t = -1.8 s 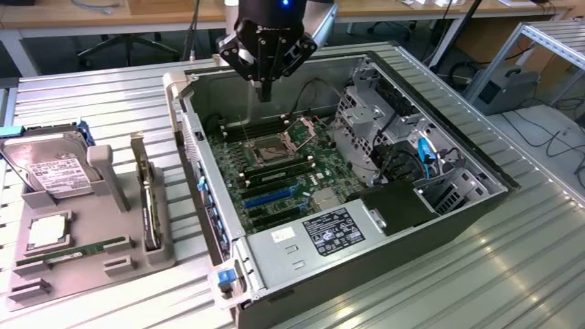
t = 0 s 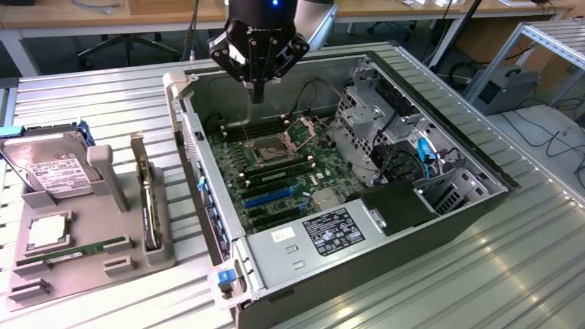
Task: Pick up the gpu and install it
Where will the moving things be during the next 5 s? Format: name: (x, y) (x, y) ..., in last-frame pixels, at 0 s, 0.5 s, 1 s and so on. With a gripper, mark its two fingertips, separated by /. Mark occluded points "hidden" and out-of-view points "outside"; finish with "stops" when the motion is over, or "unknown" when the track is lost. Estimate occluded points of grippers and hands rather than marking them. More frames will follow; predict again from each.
gripper: (256, 98)/(255, 98) (252, 99)/(252, 99) (250, 99)/(250, 99) (248, 99)/(248, 99) (246, 100)/(246, 100) (245, 100)/(244, 100) (244, 100)/(243, 100) (241, 101)/(241, 101) (238, 101)/(237, 101) (234, 102)/(234, 102) (231, 102)/(231, 102)

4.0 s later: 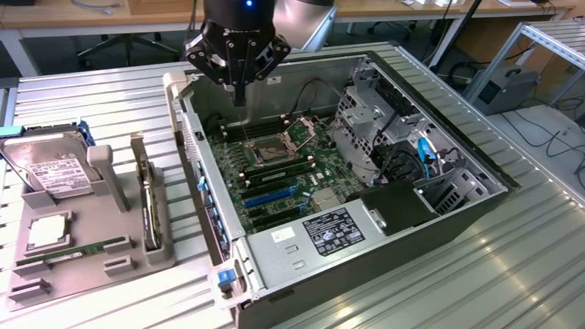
gripper: (238, 101)/(237, 101) (234, 102)/(234, 102) (231, 102)/(231, 102) (228, 103)/(227, 103) (224, 103)/(224, 103) (221, 104)/(220, 104) (216, 105)/(215, 105) (211, 106)/(211, 106) (206, 106)/(206, 107) (203, 107)/(203, 107) (199, 108)/(199, 108)

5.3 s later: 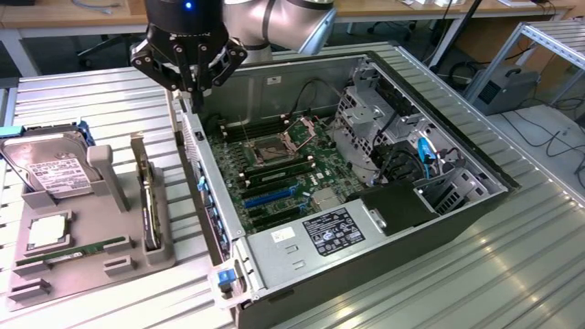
gripper: (197, 108)/(197, 108) (194, 109)/(194, 109) (190, 109)/(189, 109) (185, 110)/(185, 110) (180, 111)/(179, 111) (174, 112)/(173, 112) (168, 113)/(167, 113) (164, 114)/(163, 114) (159, 115)/(158, 115) (155, 115)/(155, 115) (152, 116)/(151, 116)

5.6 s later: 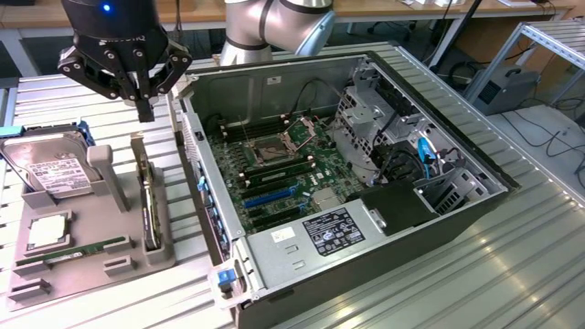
gripper: (148, 116)/(147, 117) (144, 117)/(144, 117) (139, 118)/(139, 118) (135, 119)/(135, 119) (131, 119)/(131, 119) (130, 120)/(129, 120) (130, 120)/(129, 120) (130, 122)/(130, 122) (131, 124)/(130, 124) stops

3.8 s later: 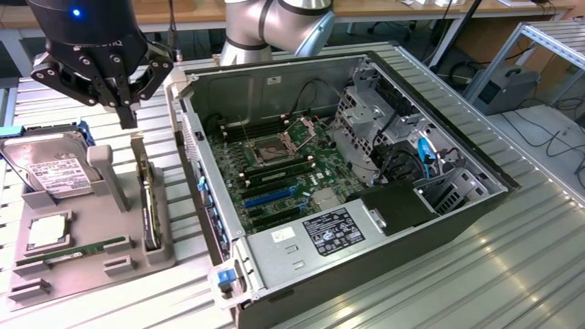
gripper: (131, 123)/(130, 123) (131, 125)/(131, 125) (131, 127)/(131, 127) (132, 129)/(131, 129) (132, 131)/(132, 131) (133, 133)/(132, 133) (133, 136)/(132, 136) (133, 138)/(133, 138) (134, 140)/(133, 141) stops

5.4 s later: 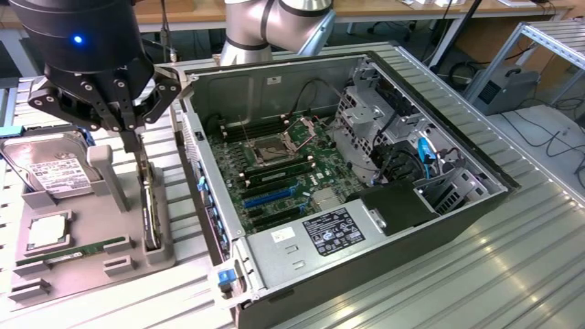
gripper: (135, 146)/(134, 146) (135, 148)/(135, 148) (135, 150)/(135, 150) (135, 150)/(135, 150) (135, 150)/(135, 150) (140, 149)/(131, 151) (150, 147)/(120, 152) (153, 146)/(116, 152) (153, 146)/(116, 152) (153, 149)/(116, 155) (153, 151)/(117, 157)

